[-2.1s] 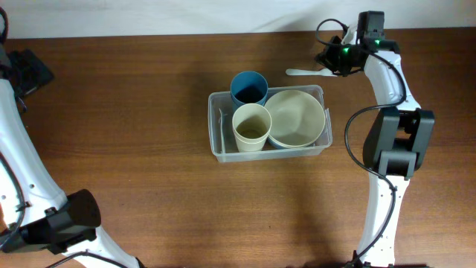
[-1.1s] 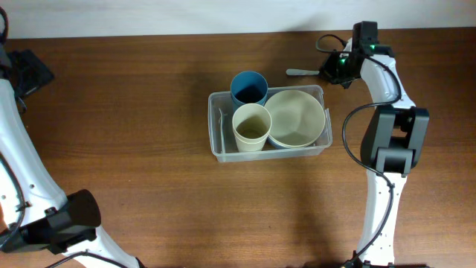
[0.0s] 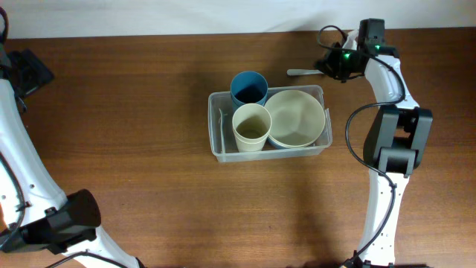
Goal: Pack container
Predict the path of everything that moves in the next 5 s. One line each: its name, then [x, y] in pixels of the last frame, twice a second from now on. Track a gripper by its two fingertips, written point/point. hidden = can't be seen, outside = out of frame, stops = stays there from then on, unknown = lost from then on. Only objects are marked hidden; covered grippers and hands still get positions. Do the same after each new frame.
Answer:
robot's right gripper: [315, 64]/[315, 64] [326, 75]/[326, 75] [315, 59]/[315, 59] [319, 60]/[319, 60] [323, 61]/[323, 61] [318, 64]/[318, 64] [319, 69]/[319, 69] [342, 74]/[342, 74] [318, 51]/[318, 51] [310, 62]/[310, 62] [315, 66]/[315, 66]

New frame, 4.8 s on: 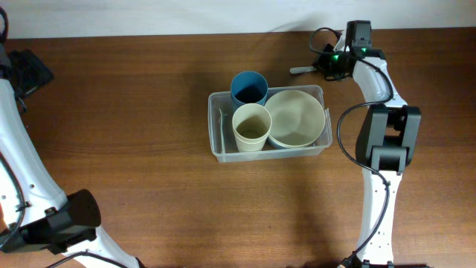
white plastic fork: [315, 69] [315, 75] [316, 81] stops
robot's right gripper: [313, 64]/[313, 64] [319, 72]/[319, 72] [332, 89]/[332, 89] [345, 93]/[358, 97] [337, 99]/[357, 95] [326, 98]/[341, 90] [323, 95]/[339, 84] [324, 98]/[340, 86] [318, 98]/[331, 86] [321, 95]/[329, 89] [324, 94]/[327, 91]

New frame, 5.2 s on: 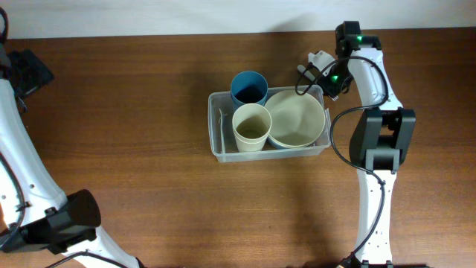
white plastic fork: [318, 83] [323, 77] [331, 51] [337, 13] [304, 11] [257, 34] [226, 63] [220, 68] [152, 98] [65, 134] [61, 136]
robot's right gripper: [325, 92]/[327, 91] [328, 86]/[330, 85] [336, 59]/[338, 58] [334, 26]/[337, 25] [298, 21]/[300, 21] [245, 59]/[248, 59] [229, 84]/[231, 84] [220, 85]/[223, 85] [206, 103]/[209, 103] [205, 99]/[227, 101] [227, 51]/[253, 57]

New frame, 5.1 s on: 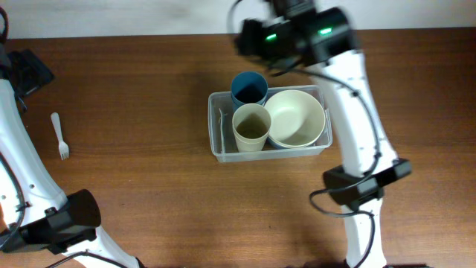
robot's left gripper: outside/[37, 83] outside/[37, 83] outside/[37, 83] outside/[37, 82] [7, 87]/[47, 59] outside/[33, 94] outside/[28, 90] [28, 117]/[63, 102] [35, 129]/[69, 117] [45, 141]/[77, 129] [50, 141]/[80, 129]
robot's right gripper: [242, 42]/[269, 50] [427, 42]/[457, 73] [455, 92]/outside [453, 99]/outside stops

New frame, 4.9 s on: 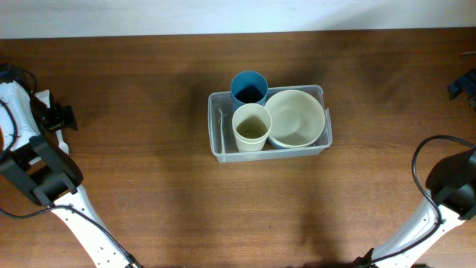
white plastic fork: [60, 136] [61, 136] [63, 134] [67, 127] [82, 89] [138, 42] [227, 61] [225, 79] [223, 90] [221, 105] [219, 109]
robot's left gripper: [49, 142]/[80, 130] [54, 144]/[84, 131] [66, 139]/[73, 137] [71, 141]/[73, 141] [81, 95]/[83, 94] [149, 49]/[151, 48] [228, 68]/[231, 68] [225, 84]/[228, 84] [223, 96]/[226, 96] [221, 112]/[224, 112] [219, 114]/[223, 114]

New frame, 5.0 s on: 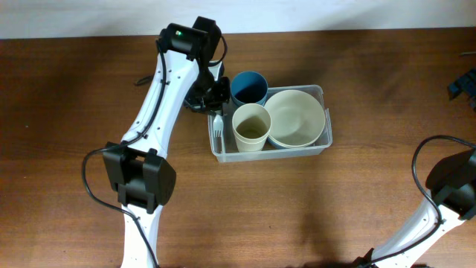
white plastic fork: [219, 109] [229, 128] [231, 132] stops
robot's left gripper: [219, 114]/[223, 114] [220, 113]/[229, 113] [179, 106]/[199, 103] [155, 97]/[201, 92] [153, 99]/[202, 95] [152, 72]/[201, 83] [97, 71]/[151, 80] [115, 138]/[161, 146] [120, 160]/[164, 164] [118, 171]/[158, 169] [118, 171]/[158, 169]

